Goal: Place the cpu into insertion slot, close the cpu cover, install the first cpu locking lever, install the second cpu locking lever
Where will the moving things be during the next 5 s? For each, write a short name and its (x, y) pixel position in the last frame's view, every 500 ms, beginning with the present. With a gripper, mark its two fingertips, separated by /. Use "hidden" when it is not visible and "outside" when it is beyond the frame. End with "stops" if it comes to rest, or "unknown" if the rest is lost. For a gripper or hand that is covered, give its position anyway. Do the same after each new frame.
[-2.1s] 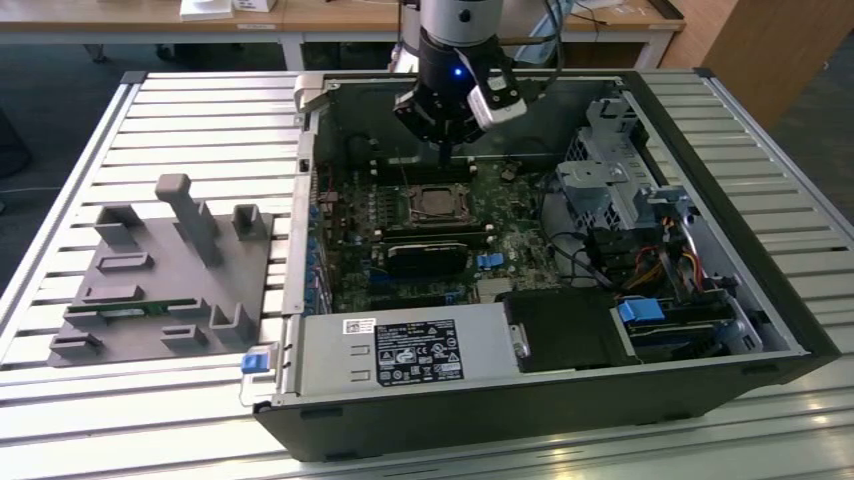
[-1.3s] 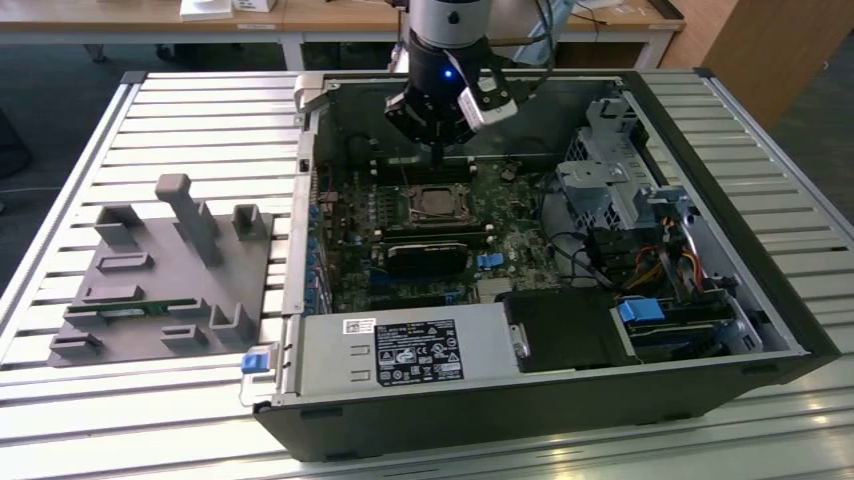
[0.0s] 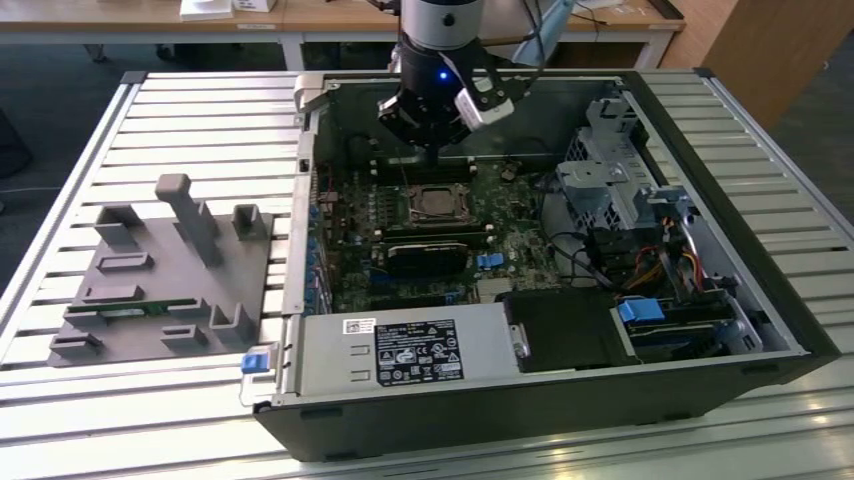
gripper: (429, 164)/(429, 164) (425, 164)/(424, 164) (422, 164)/(421, 164) (420, 164)/(419, 164) (418, 164)/(418, 164) (415, 164)/(415, 164) (412, 164)/(411, 164) (409, 164)/(409, 164) (402, 165)/(402, 165) (395, 165)/(394, 165) (391, 162)/(390, 162)

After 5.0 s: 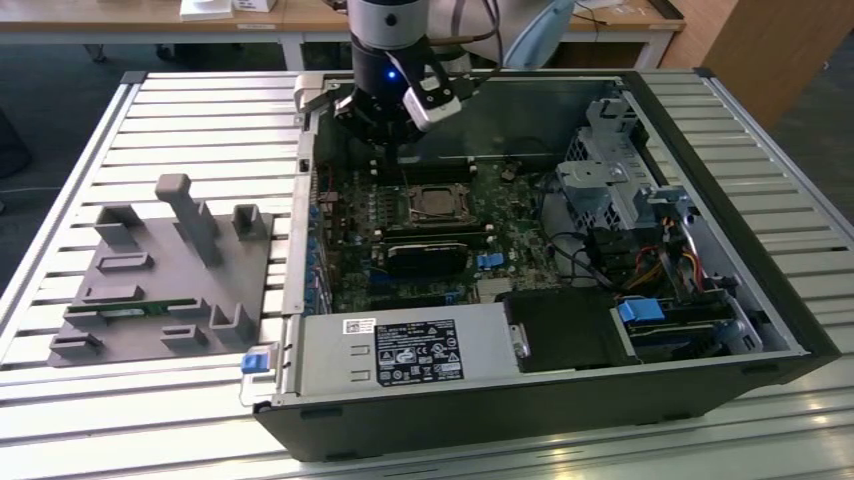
metal cpu locking lever: (404, 173) (404, 173) (404, 173) (404, 173) (405, 173) (407, 173) (411, 174) (415, 174) (419, 174) (423, 175) (430, 176)
gripper: (391, 162)/(390, 162) (388, 159)/(388, 160) (388, 157)/(387, 157) (389, 156)/(388, 156) (390, 156)/(390, 156) (394, 156)/(393, 156) (397, 156)/(396, 156) (400, 157)/(399, 157) (404, 157)/(404, 157) (411, 157)/(411, 157) (418, 157)/(418, 157)

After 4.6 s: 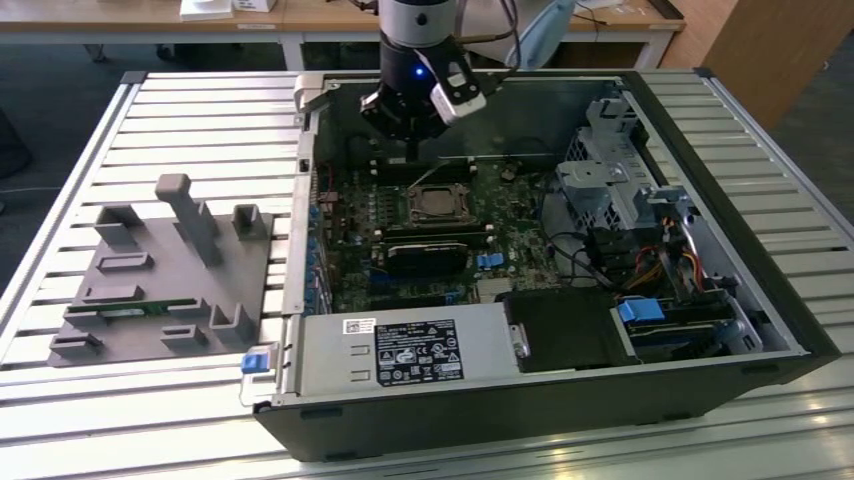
gripper: (413, 157)/(413, 157) (418, 156)/(418, 156) (418, 155)/(418, 155) (419, 158)/(419, 158) (426, 160)/(425, 160) (428, 163)/(428, 163) (431, 165)/(431, 166) stops

